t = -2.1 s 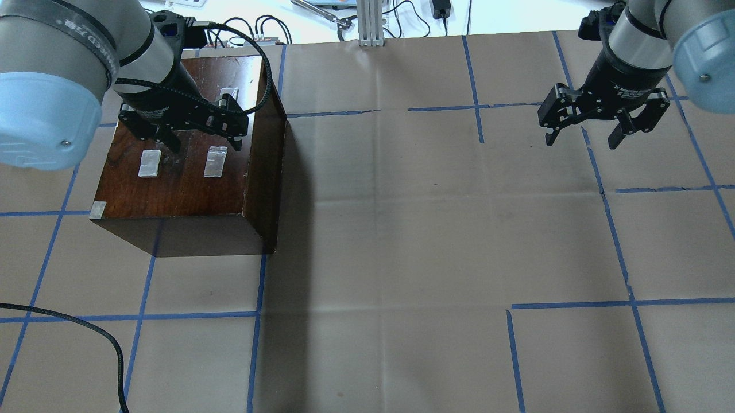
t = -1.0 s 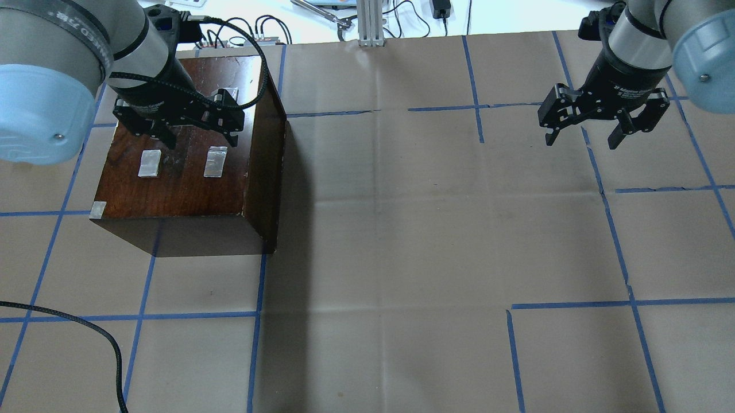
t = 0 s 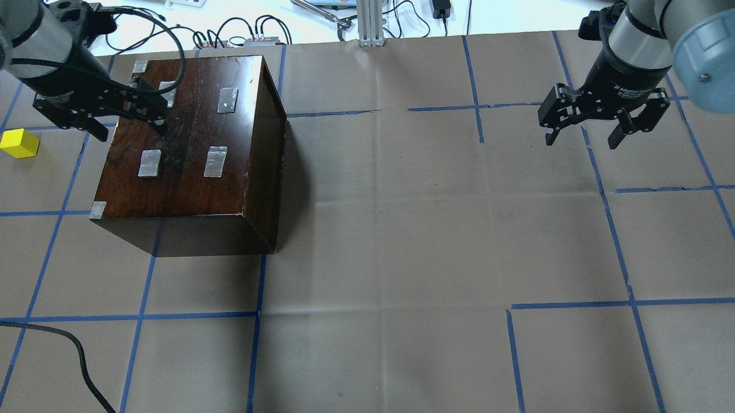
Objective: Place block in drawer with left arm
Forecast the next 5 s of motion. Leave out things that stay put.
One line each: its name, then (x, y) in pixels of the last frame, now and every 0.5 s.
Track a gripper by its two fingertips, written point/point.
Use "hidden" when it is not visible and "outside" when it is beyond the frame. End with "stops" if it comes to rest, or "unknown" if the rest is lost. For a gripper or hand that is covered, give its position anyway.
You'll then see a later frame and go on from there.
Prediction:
robot's left gripper: (105, 136)/(158, 131) (55, 141)/(101, 133) (33, 157)/(71, 149) (37, 155)/(71, 145) (49, 160)/(81, 149) (65, 164)/(95, 154) (79, 163)/(109, 154) (86, 161)/(116, 153) stops

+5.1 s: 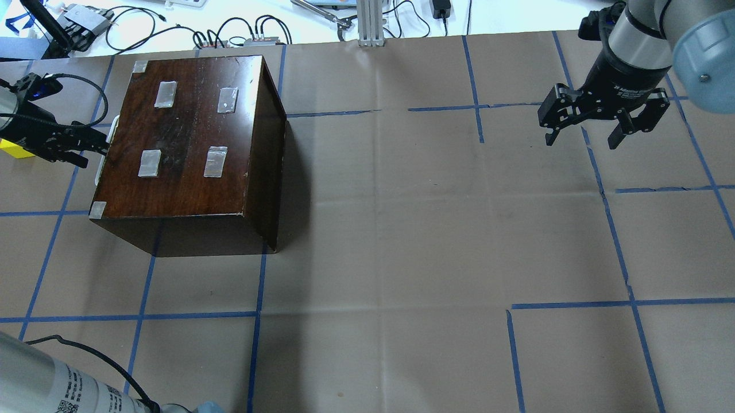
light wooden drawer with dark front: (164, 154) (150, 154) (139, 154) (128, 155) (121, 155) (115, 155) (110, 155) stops
robot's left gripper: (86, 164)/(115, 156) (71, 164)/(100, 156) (59, 164)/(89, 156) (42, 165)/(73, 157) (33, 164)/(64, 156) (27, 163)/(59, 157) (23, 162)/(56, 156) (13, 159)/(47, 154) outside/(28, 141) outside/(11, 121) outside/(6, 108)

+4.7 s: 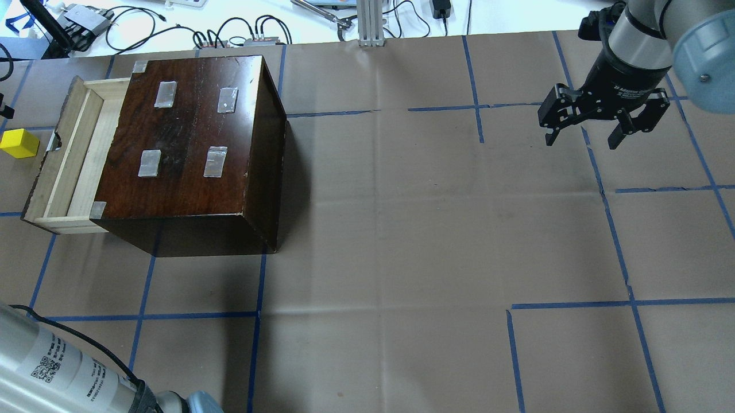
yellow block: (20, 143) (20, 143) (19, 143) (19, 143) (18, 143) (12, 139) hidden hidden (0, 140) (35, 151) (63, 165)
robot's left gripper: outside/(8, 115) outside/(4, 107) outside/(1, 120) outside/(21, 135) outside/(29, 143) (5, 142)/(23, 141) outside outside outside (29, 143)/(55, 140) (65, 168)/(90, 166)

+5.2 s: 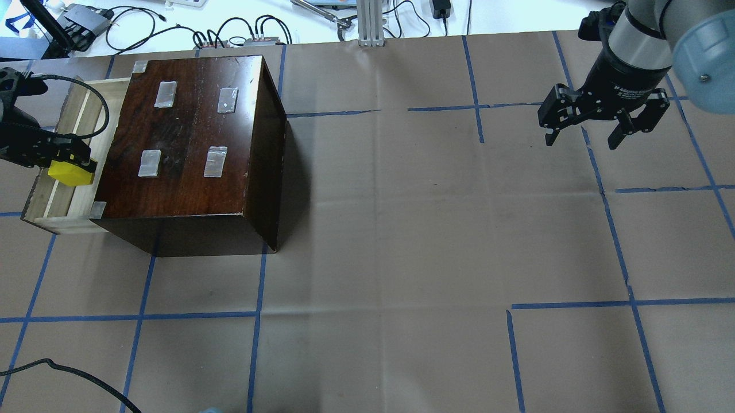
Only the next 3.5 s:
yellow block: (71, 171) (73, 169) (77, 168) (82, 167) (88, 166) stops
robot's left gripper: (70, 172)/(94, 170) (67, 166)/(93, 164) (38, 150)/(84, 147) (32, 138)/(83, 132) (90, 126)/(145, 112) (141, 135)/(199, 126) (167, 142)/(225, 136) (172, 142)/(229, 137)

